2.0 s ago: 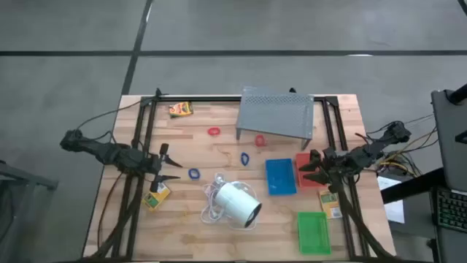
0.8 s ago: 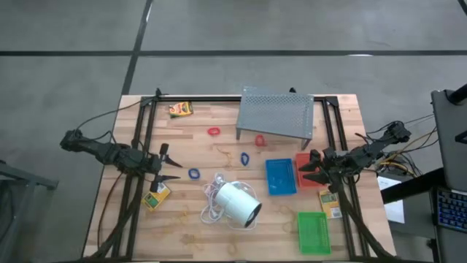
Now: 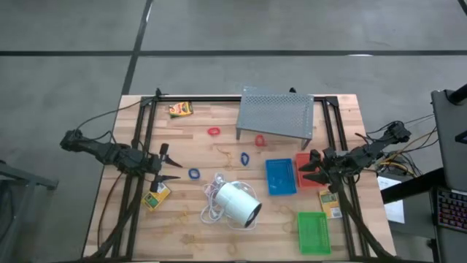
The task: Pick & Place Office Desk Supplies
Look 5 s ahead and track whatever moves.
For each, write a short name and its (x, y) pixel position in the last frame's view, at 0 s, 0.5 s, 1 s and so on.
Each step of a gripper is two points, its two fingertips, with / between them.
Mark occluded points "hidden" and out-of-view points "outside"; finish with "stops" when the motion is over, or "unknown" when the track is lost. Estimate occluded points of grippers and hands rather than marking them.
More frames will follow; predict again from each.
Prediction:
robot's left gripper: (183, 167)/(180, 178) (183, 167)/(180, 178) (183, 167)/(180, 178) (183, 167)/(180, 178) (183, 167)/(180, 178) (183, 167)/(180, 178) (183, 168)/(180, 178) (182, 171)/(179, 181) (181, 166)/(178, 177) (184, 160)/(182, 171) (193, 162)/(192, 173)
robot's right gripper: (302, 176)/(299, 170) (302, 176)/(299, 170) (302, 176)/(299, 170) (302, 176)/(299, 170) (300, 165)/(298, 159) stops

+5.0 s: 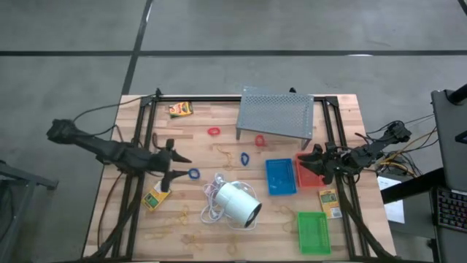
robot's left gripper: (193, 162)/(192, 173) (201, 171)/(202, 182) (187, 189)/(189, 199) (182, 195)/(184, 205) (182, 200)/(183, 210) (185, 198)/(186, 208) (185, 198)/(187, 207) (186, 198)/(188, 206) (185, 201)/(186, 209) (186, 204)/(186, 205) (186, 204)/(186, 204)

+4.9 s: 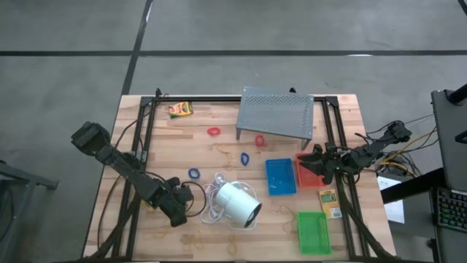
tan rubber band: hidden hidden hidden (198, 196) (198, 184) (207, 174) (220, 166) (236, 164) (257, 167) (268, 171) (271, 178)
robot's left gripper: (186, 204)/(186, 204) (189, 200)/(189, 200) (194, 192)/(194, 192) (198, 187)/(198, 187) (197, 170)/(197, 170) (201, 162)/(201, 162) (219, 151)/(219, 151) (236, 152)/(236, 152) (259, 156)/(259, 156) (268, 161)/(268, 161) (271, 168)/(271, 168)

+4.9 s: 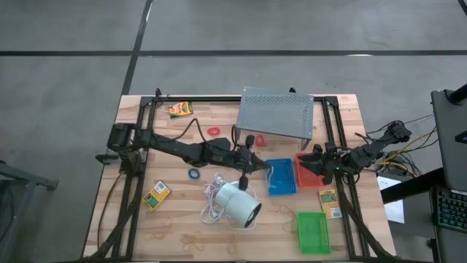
robot's left gripper: (271, 167)/(271, 167) (275, 171)/(275, 171) (282, 172)/(282, 172) (279, 174)/(279, 174) (272, 172)/(272, 172) (274, 170)/(274, 170) (269, 170)/(269, 170) (269, 168)/(269, 170) (271, 167)/(270, 172) (265, 159)/(264, 165) (239, 149)/(239, 156)

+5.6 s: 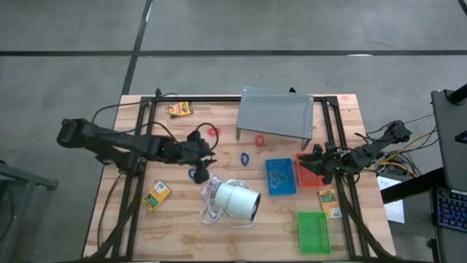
robot's left gripper: (215, 154)/(217, 160) (204, 163)/(207, 169) (178, 188)/(181, 192) (171, 207)/(175, 210) (167, 219)/(173, 221) (166, 222)/(172, 224) (168, 221)/(174, 223) (170, 221)/(173, 222) (171, 221)/(172, 221) (168, 216)/(168, 216) (173, 201)/(173, 201)

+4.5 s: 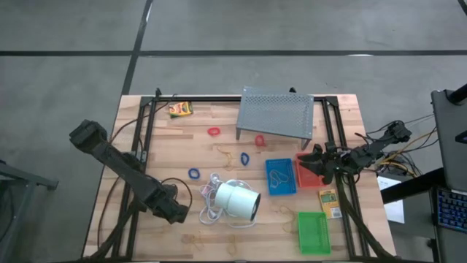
tan rubber band: (165, 230) hidden hidden (193, 171) (201, 170) (214, 169) (223, 169) (228, 170) (237, 173) (252, 177) (266, 181)
robot's left gripper: (168, 216)/(168, 216) (173, 201)/(173, 201) (184, 182)/(184, 182) (193, 164)/(193, 165) (202, 158)/(202, 158) (217, 161)/(217, 161) (225, 159)/(225, 159) (228, 161)/(228, 161) (237, 164)/(237, 164) (254, 171)/(254, 171) (266, 176)/(265, 176)

